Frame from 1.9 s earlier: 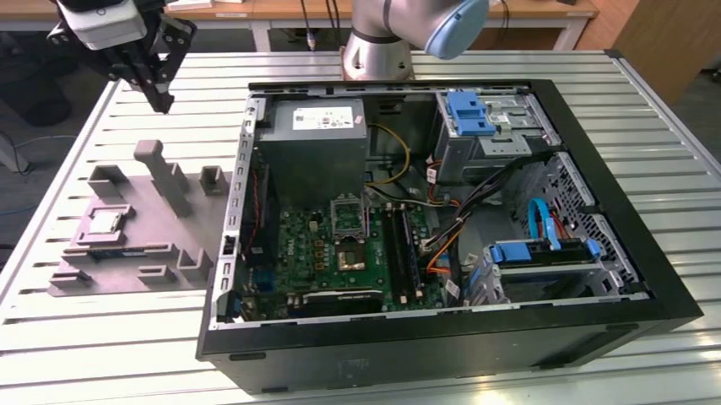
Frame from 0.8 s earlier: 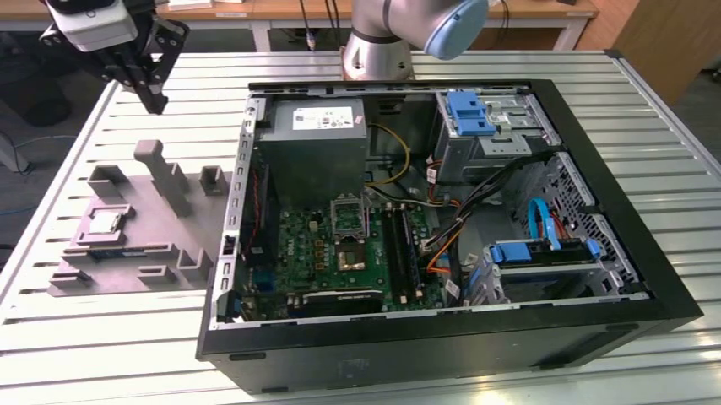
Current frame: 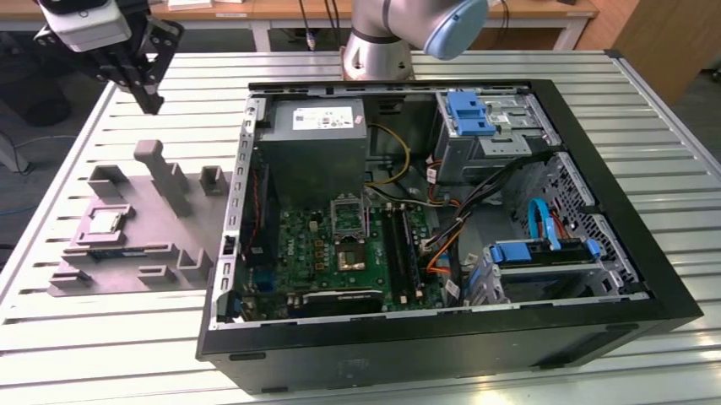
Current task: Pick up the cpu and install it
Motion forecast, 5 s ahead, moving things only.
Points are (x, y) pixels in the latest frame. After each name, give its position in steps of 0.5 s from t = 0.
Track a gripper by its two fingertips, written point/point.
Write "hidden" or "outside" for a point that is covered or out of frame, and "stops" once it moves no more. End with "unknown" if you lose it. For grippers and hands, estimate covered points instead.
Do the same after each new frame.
gripper: (157, 112)/(156, 112) (154, 112)/(153, 112) (151, 112)/(150, 112) (149, 113)/(148, 113) (147, 113)/(146, 113) (145, 113)/(144, 113) (143, 113)/(142, 113) stops

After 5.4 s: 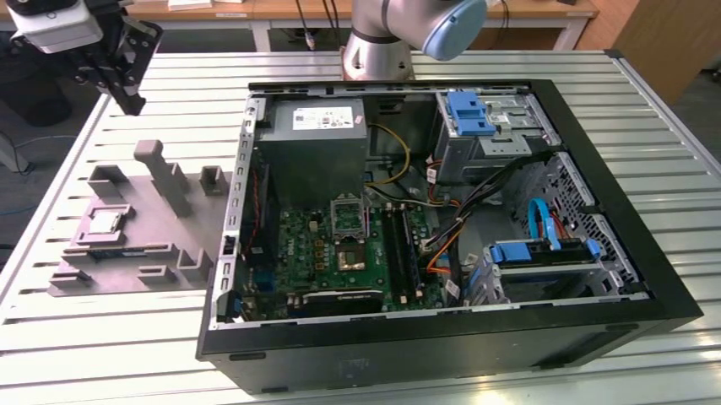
gripper: (138, 113)/(138, 113) (137, 113)/(136, 113) (135, 114)/(135, 114) (135, 114)/(134, 114) (134, 114)/(133, 114) (132, 114)/(132, 114) (131, 114)/(130, 114) (124, 115)/(124, 115) (113, 116)/(112, 116) (100, 117)/(100, 117) (88, 119)/(88, 119)

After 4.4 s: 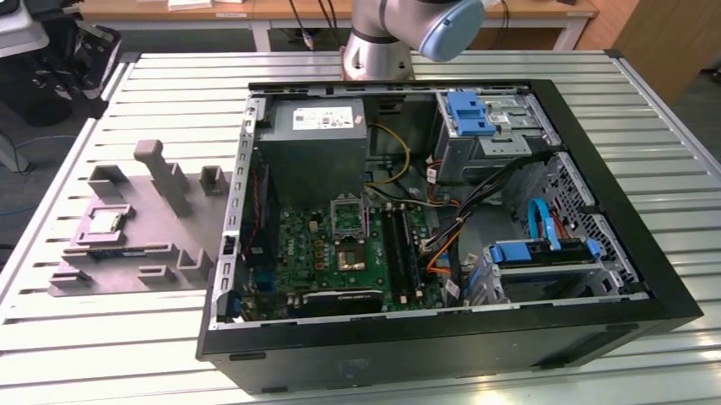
gripper: (103, 117)/(102, 117) (91, 118)/(90, 118) (80, 120)/(79, 120) (67, 121)/(67, 121) (55, 122)/(55, 122) (43, 123)/(42, 123) (31, 124)/(31, 124) (22, 125)/(21, 125) stops

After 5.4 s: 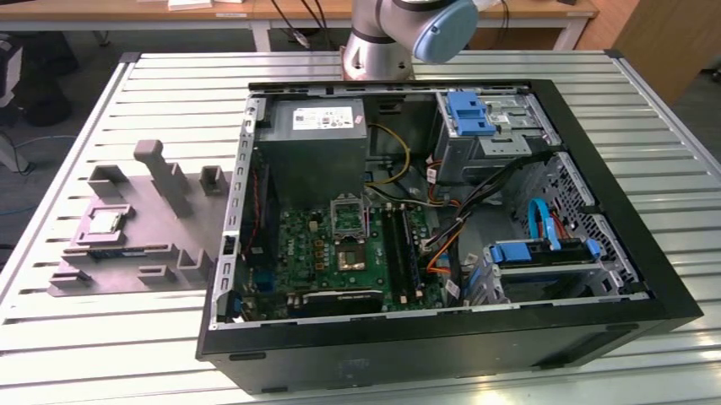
gripper: (18, 126)/(16, 126) (26, 126)/(7, 125) (33, 125)/outside (39, 123)/outside (41, 123)/outside (44, 126)/outside (49, 131)/outside (54, 137)/(0, 137) (59, 143)/(6, 143) (62, 147)/(10, 147) (63, 148)/(11, 149)

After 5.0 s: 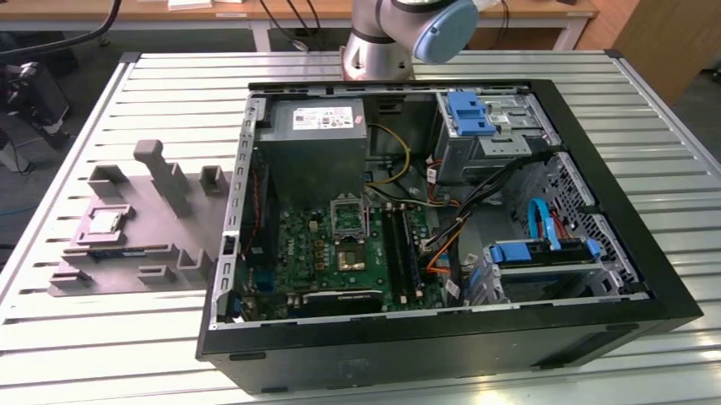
gripper: (63, 148)/(11, 149) (68, 153)/(16, 155) (73, 158)/(22, 160) (77, 164)/(26, 166) (80, 171)/(30, 173) (82, 173)/(32, 176) (82, 173)/(32, 176) (83, 174)/(33, 176) (88, 177)/(39, 179) (92, 182)/(43, 184) (95, 185)/(47, 187)

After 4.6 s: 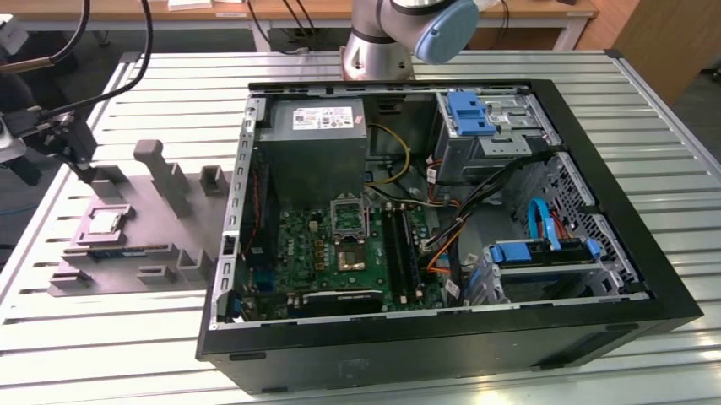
gripper: (93, 183)/(44, 185) (95, 185)/(47, 187) (95, 185)/(47, 187) (98, 190)/(51, 192) (101, 195)/(55, 197) (105, 200)/(59, 202) (109, 201)/(63, 203) (112, 204)/(67, 207) (115, 209)/(71, 211) (118, 213)/(74, 216) (121, 218)/(78, 220)

